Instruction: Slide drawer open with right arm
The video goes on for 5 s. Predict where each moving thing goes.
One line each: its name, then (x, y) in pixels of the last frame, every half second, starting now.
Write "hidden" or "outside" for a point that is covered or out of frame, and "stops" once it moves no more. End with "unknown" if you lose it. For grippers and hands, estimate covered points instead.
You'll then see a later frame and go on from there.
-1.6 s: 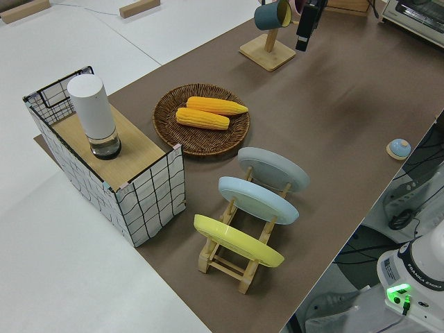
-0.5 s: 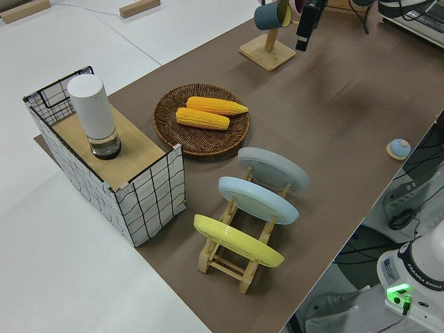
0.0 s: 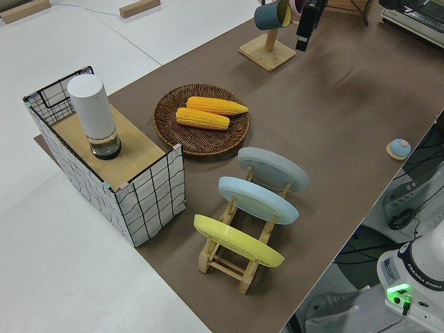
wooden drawer: hidden hidden hidden hidden hidden hidden hidden (353, 1) (357, 1) (361, 2) (362, 3)

